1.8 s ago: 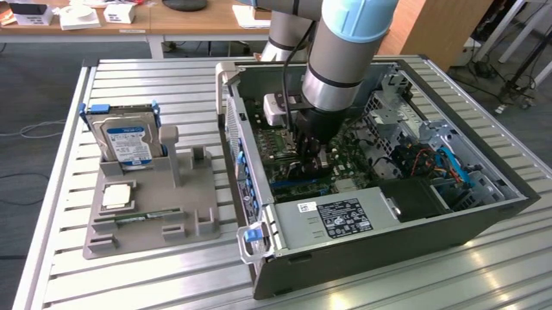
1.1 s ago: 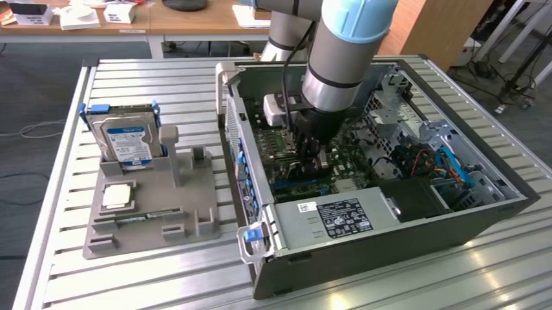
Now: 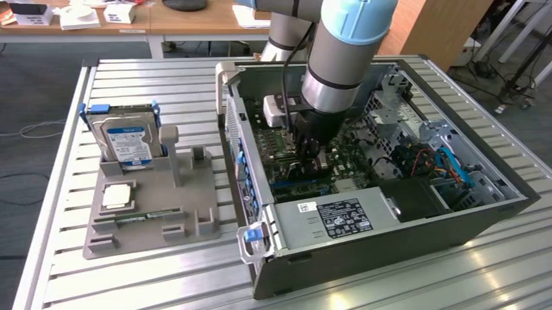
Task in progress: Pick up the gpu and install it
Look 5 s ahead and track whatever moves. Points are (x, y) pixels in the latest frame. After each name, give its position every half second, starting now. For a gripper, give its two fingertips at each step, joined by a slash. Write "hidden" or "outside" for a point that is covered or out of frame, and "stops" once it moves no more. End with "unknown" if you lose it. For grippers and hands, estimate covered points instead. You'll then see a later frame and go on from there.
gripper: (307, 170)/(306, 166) (307, 170)/(306, 166) (307, 170)/(306, 166) (308, 171)/(306, 164) (308, 173)/(305, 164) (308, 173)/(305, 163) (308, 172)/(305, 163) (308, 169)/(306, 160) (309, 166)/(306, 156) (309, 162)/(307, 153) (310, 159)/(307, 149)

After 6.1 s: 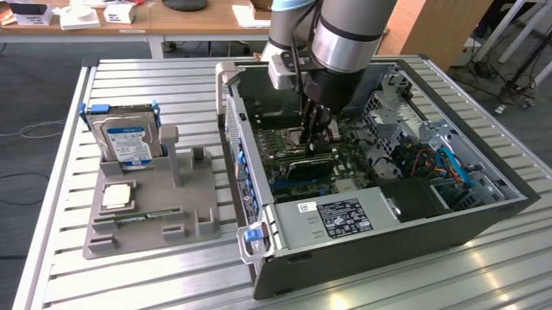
gripper: (311, 152)/(309, 142) (311, 152)/(309, 142) (311, 151)/(309, 143) (310, 151)/(309, 146) (309, 150)/(308, 147) (309, 150)/(308, 147) (309, 150)/(308, 147) (305, 150)/(304, 148) (302, 150)/(301, 148) stops

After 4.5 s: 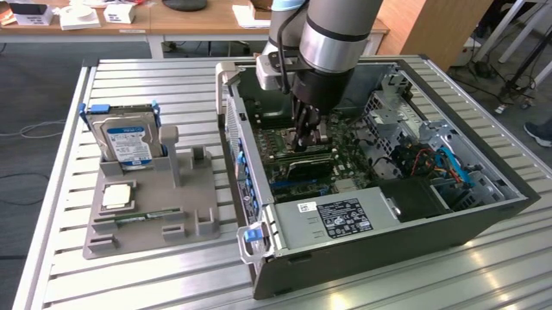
gripper: (298, 151)/(298, 148) (298, 153)/(298, 150) (298, 154)/(297, 151) (298, 155)/(297, 152) (297, 156)/(296, 153) (296, 157)/(295, 154) (295, 158)/(294, 155) (294, 158)/(293, 156) (290, 159)/(289, 156) (286, 160)/(285, 157) (285, 161)/(284, 159)

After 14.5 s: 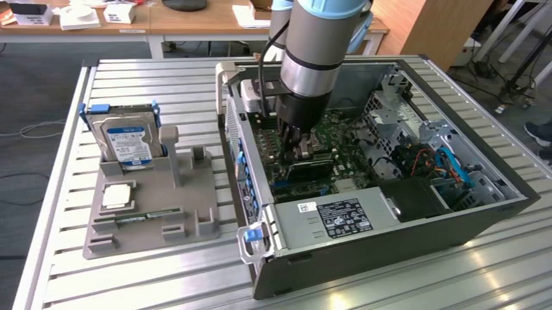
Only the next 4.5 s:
gripper: (284, 166)/(283, 164) (284, 162)/(284, 159) (285, 159)/(285, 157) (292, 158)/(292, 156) (300, 157)/(299, 154) (301, 158)/(300, 155) stops

